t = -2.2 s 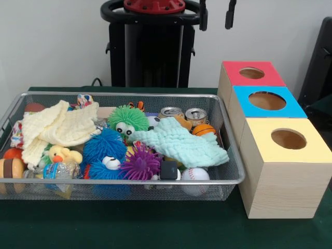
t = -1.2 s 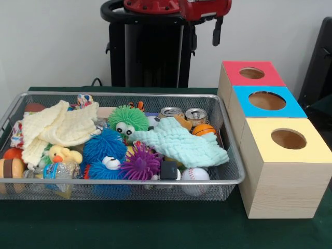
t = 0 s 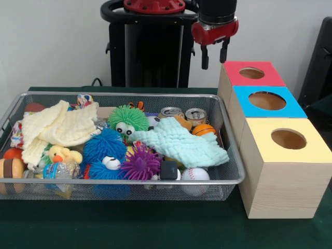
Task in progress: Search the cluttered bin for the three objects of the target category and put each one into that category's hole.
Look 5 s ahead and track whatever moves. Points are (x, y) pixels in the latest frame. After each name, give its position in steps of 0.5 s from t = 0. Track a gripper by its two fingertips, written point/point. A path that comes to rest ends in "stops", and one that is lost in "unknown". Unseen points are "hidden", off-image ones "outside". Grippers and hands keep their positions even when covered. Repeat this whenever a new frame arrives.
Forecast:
gripper: (220, 61)/(208, 67) (216, 65)/(204, 71) (209, 70)/(198, 76) (206, 75)/(194, 81) (207, 81)/(195, 88) (210, 88)/(198, 95) (212, 100)/(199, 107) (217, 110)/(204, 117) (219, 116)/(206, 123) (212, 119)/(199, 126) (209, 120)/(196, 127)

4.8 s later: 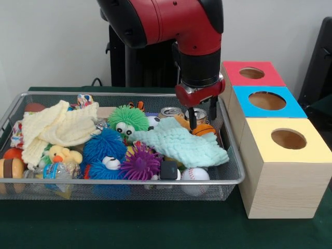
small brown teddy bear: (178, 126) (178, 126) (178, 126) (177, 126) (176, 125) (176, 125) (175, 125) (175, 126) (174, 128) (174, 129) (171, 122)
gripper: (211, 119)/(197, 127) (208, 120)/(194, 127) (202, 121)/(189, 128) (195, 122)/(182, 129) (193, 124)/(181, 131) (192, 124)/(180, 131) (191, 124)/(179, 131) (190, 124)/(178, 131) (184, 127)/(184, 127) (183, 128)/(183, 128) (180, 120)/(180, 120)

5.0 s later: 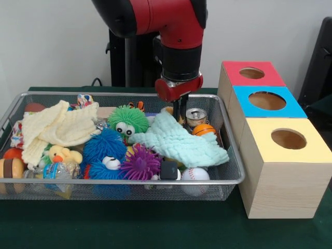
small brown teddy bear: (171, 122) (170, 112) (171, 107) (172, 98) (175, 86) (179, 76) (182, 67) (187, 58) (191, 53) (204, 47) (212, 42)
gripper: (180, 120)/(180, 120) (178, 110)/(178, 110) (181, 106)/(181, 106) (182, 95)/(182, 95) (185, 83)/(185, 83) (189, 73)/(189, 73) (193, 64)/(193, 64) (197, 55)/(197, 55) (203, 49)/(203, 49) (215, 45)/(215, 45) (222, 38)/(222, 38)

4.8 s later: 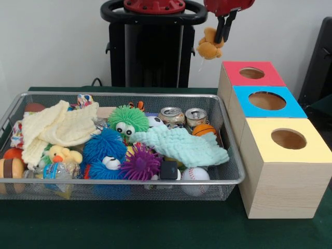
small brown teddy bear: (210, 44) (216, 40) (221, 38) (226, 38) (231, 39) (235, 41) (237, 43) (238, 47) (239, 49) (241, 50) (244, 48)
gripper: (221, 41)/(221, 41) (225, 36)/(225, 36) (231, 35)/(231, 35) (236, 35)/(236, 35) (240, 37)/(240, 37) (245, 37)/(245, 37) (246, 40)/(246, 40) (246, 44)/(246, 44) (246, 47)/(246, 47) (249, 48)/(249, 48) (252, 46)/(252, 46)

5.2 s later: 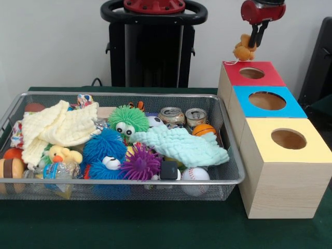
small brown teddy bear: (245, 48) (243, 50) (245, 50) (253, 51) (260, 52) (262, 54) (257, 58) (251, 62) (250, 65) (251, 66) (253, 67)
gripper: (253, 46)/(253, 46) (250, 48)/(250, 48) (253, 50)/(253, 50) (260, 50)/(260, 50) (268, 50)/(268, 50) (273, 51)/(273, 51) (267, 56)/(267, 56) (258, 61)/(258, 61) (257, 66)/(257, 66) (259, 68)/(259, 68) (264, 71)/(264, 71)

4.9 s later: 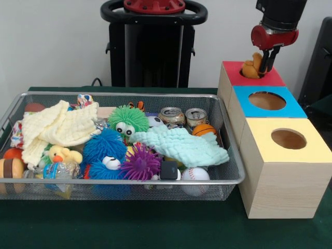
gripper: (264, 71)/(264, 71) (264, 71)/(264, 71) (263, 71)/(260, 72) (267, 71)/(254, 74) (266, 71)/(254, 74) (267, 70)/(255, 73) (271, 66)/(258, 68) (273, 62)/(260, 64) (270, 61)/(256, 63) (267, 61)/(253, 63) (264, 63)/(251, 66)

